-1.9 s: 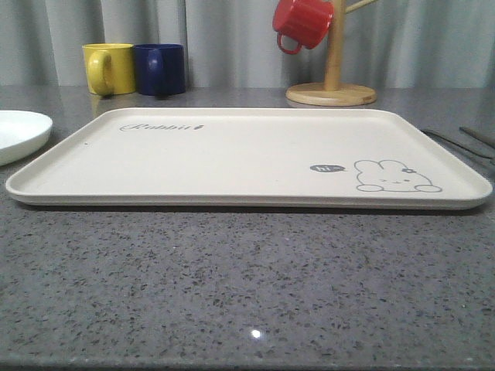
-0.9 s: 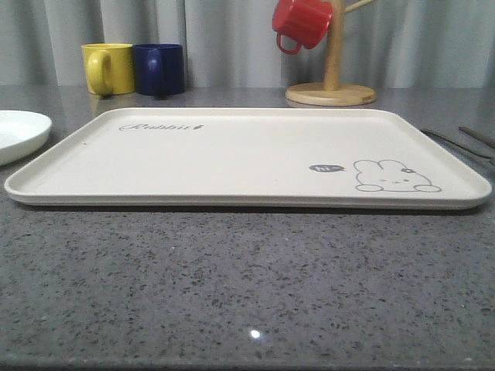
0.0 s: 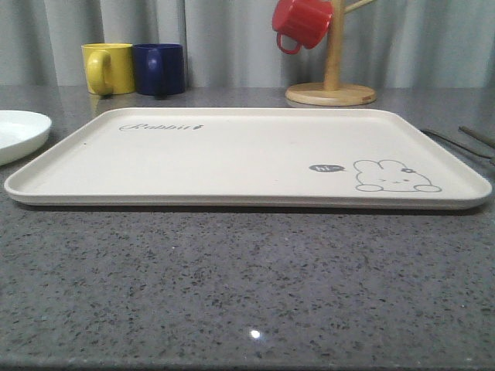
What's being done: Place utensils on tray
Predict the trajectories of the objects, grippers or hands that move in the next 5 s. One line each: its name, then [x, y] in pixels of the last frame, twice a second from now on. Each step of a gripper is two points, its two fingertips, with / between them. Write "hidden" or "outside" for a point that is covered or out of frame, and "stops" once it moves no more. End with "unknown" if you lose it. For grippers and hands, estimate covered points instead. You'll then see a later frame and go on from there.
white plate: [0, 138] [0, 138] [0, 138] [0, 138] [0, 137] [0, 137] [0, 92] [26, 47] [99, 73] [159, 122] [164, 136]
robot's left gripper: outside outside outside outside outside outside outside outside [50, 48]/[51, 48] [102, 109]/[103, 109] [109, 128]/[110, 128]

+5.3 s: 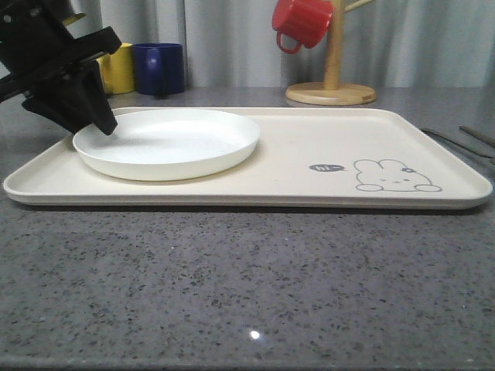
robot's left gripper: [104, 130]/[118, 125] [101, 87]/[124, 80] outside outside outside outside stops

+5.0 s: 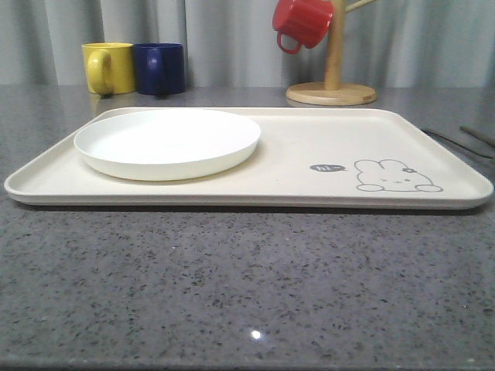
metal fork: [481, 155] [481, 155] [481, 155] [431, 137] [368, 115] [335, 120] [320, 144] [311, 158] stops
robot's right gripper: outside [476, 139]/outside [471, 158]/outside [489, 134]/[493, 134] [382, 81]/[388, 82] [313, 141]/[318, 142] [309, 148]/[316, 149] [295, 140]/[326, 147] [387, 87]/[423, 90] outside outside

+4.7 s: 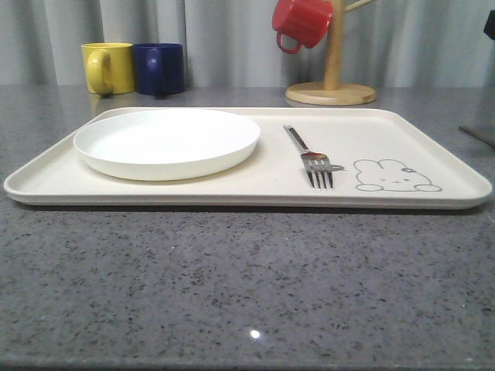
pair of metal chopsticks: [493, 156] [493, 156] [493, 156] [486, 147] [443, 103] [410, 87] [390, 114] [369, 141] [355, 158] stops
robot's right gripper: outside outside outside outside outside [372, 82]/[382, 84] [358, 123]/[368, 124] [350, 143]/[360, 144] [341, 143]/[366, 146] [349, 94]/[385, 98] outside

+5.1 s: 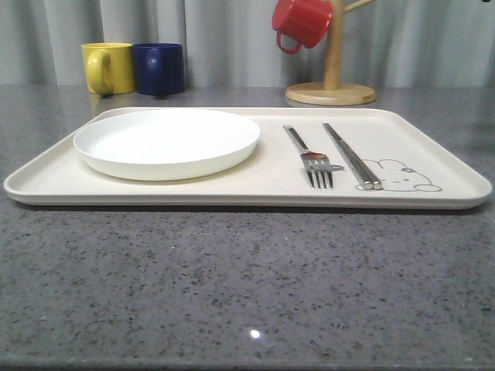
metal spoon: hidden hidden hidden hidden hidden [485, 74] [438, 126] [415, 152] [408, 161] stops
robot's right gripper: outside outside outside outside outside [488, 61]/[493, 61] [404, 107]/[410, 108] [397, 139]/[403, 139] [387, 139]/[411, 142] [412, 59]/[439, 61] outside

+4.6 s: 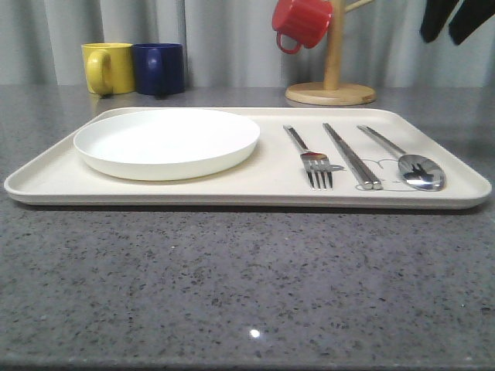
robot's right gripper: [436, 31]/[464, 33] outside outside outside outside outside outside outside outside stops

